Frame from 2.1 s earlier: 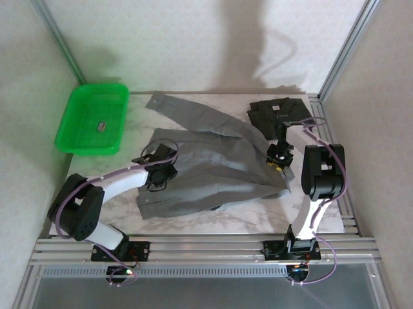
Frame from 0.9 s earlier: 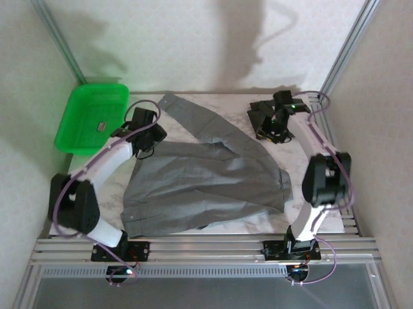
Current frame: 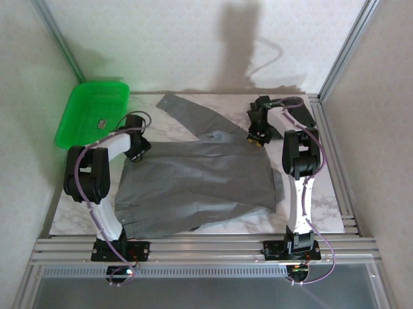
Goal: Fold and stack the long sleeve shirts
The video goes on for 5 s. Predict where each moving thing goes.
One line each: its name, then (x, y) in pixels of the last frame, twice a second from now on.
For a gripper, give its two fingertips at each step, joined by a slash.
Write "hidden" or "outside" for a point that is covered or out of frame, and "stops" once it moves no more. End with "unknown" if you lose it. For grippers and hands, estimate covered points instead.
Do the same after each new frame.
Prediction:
robot's left gripper: (136, 155)/(144, 148) (149, 111)/(166, 96) (160, 114)/(175, 105) (160, 116)/(174, 109) (164, 114)/(173, 111) (186, 106)/(186, 106) (192, 73)/(192, 73) (202, 101)/(203, 101) (199, 124)/(199, 124) (191, 153)/(191, 153) (194, 169)/(195, 169)
robot's right gripper: (252, 141)/(257, 144) (247, 132)/(258, 138) (240, 120)/(254, 127) (237, 122)/(251, 129) (236, 123)/(249, 129) (235, 123)/(248, 129) (243, 130)/(256, 138) (257, 133)/(270, 142) (261, 132)/(272, 141) (259, 134)/(270, 143) (252, 136)/(263, 145)

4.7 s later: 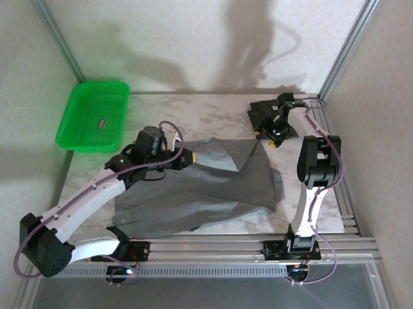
robot's left gripper: (194, 157)/(194, 157) (196, 175)/(196, 175) (195, 180)/(206, 182) (182, 151)/(201, 148) (193, 170)/(207, 168) (203, 184)/(212, 184) (204, 196)/(208, 197) (199, 178)/(213, 180) (200, 180)/(207, 183) (201, 185)/(207, 187) (203, 192)/(203, 192)
robot's right gripper: (257, 135)/(269, 144) (250, 136)/(262, 145) (246, 140)/(257, 148) (244, 134)/(255, 141) (246, 136)/(257, 143) (250, 137)/(263, 143) stops

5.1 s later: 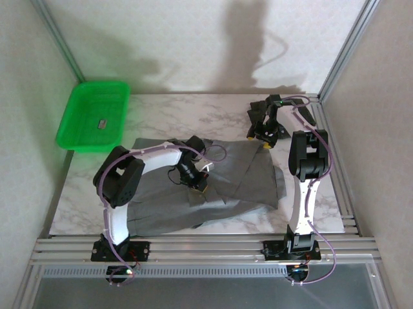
robot's left gripper: (203, 191)/(204, 191) (198, 153)/(198, 153) (193, 118)/(193, 118) (167, 114)/(168, 114) (160, 117)/(160, 117) (153, 123)/(153, 123) (151, 145)/(156, 143) (137, 151)/(155, 140) (149, 164)/(158, 156) (152, 164)/(156, 160) (151, 148)/(152, 148)
robot's right gripper: (251, 140)/(263, 146) (251, 138)/(265, 144) (252, 129)/(269, 137) (249, 124)/(265, 132) (237, 144)/(252, 152) (228, 146)/(237, 151) stops

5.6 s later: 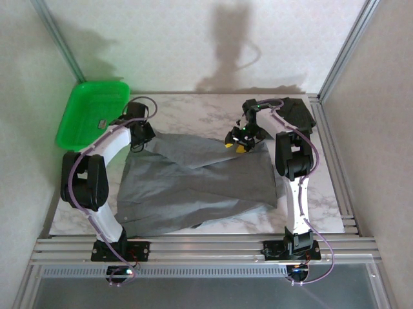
gray long sleeve shirt: (194, 181) (194, 182) (194, 182) (193, 179) (191, 173) (190, 167) stops
robot's left gripper: (146, 138)/(146, 138) (144, 146)/(146, 145) (133, 133)/(151, 122) (161, 156)/(164, 154) (149, 152)/(155, 148) (142, 138)/(159, 124) (130, 177)/(148, 161) (124, 205)/(143, 188) (123, 217)/(139, 199) (126, 218)/(139, 204) (133, 207)/(135, 204)
robot's right gripper: (227, 147)/(236, 151) (227, 147)/(237, 151) (228, 145)/(238, 149) (230, 150)/(235, 152) (223, 140)/(228, 143) (228, 135)/(239, 140) (237, 165)/(242, 167) (244, 190)/(245, 191) (243, 186)/(250, 189) (256, 198)/(266, 202) (258, 193)/(268, 198)

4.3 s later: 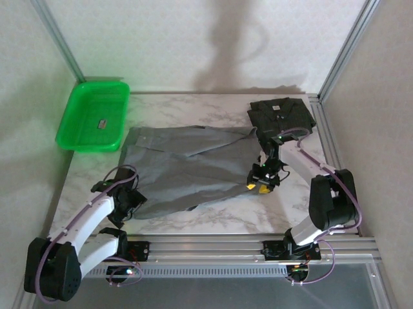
gray long sleeve shirt: (190, 167) (190, 166) (190, 165) (191, 164) (193, 161) (195, 155) (196, 153) (195, 155) (194, 158) (193, 160) (190, 162)
robot's left gripper: (124, 221)/(139, 204) (131, 210)/(136, 203) (134, 204)/(135, 202) (134, 196)/(135, 195) (135, 185)/(136, 184) (134, 175)/(135, 174) (137, 170)/(138, 169) (139, 167)/(140, 166) (139, 156)/(140, 155) (144, 193)/(146, 191) (134, 199)/(149, 181)
robot's right gripper: (251, 188)/(260, 191) (256, 197)/(267, 202) (257, 190)/(266, 195) (262, 192)/(263, 193) (262, 180)/(262, 180) (262, 172)/(262, 172) (260, 167)/(260, 167) (260, 166)/(260, 166) (261, 166)/(261, 166) (265, 169)/(265, 169) (266, 170)/(266, 170)

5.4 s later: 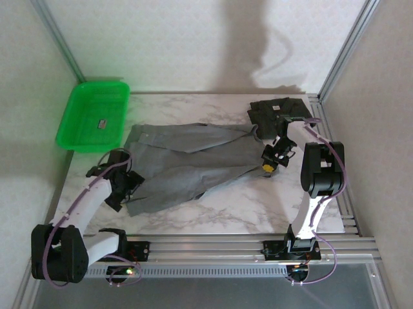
robot's left gripper: (122, 204)/(137, 185) (121, 199)/(133, 186) (123, 196)/(133, 186) (125, 185)/(127, 183) (123, 193)/(129, 187) (123, 202)/(131, 195) (128, 196)/(128, 196) (126, 186)/(127, 185) (125, 202)/(132, 195) (127, 197)/(128, 195) (124, 186)/(125, 185)
robot's right gripper: (266, 170)/(266, 170) (266, 170)/(266, 170) (265, 170)/(265, 170) (265, 169)/(265, 170) (265, 169)/(265, 170) (259, 164)/(272, 171) stops

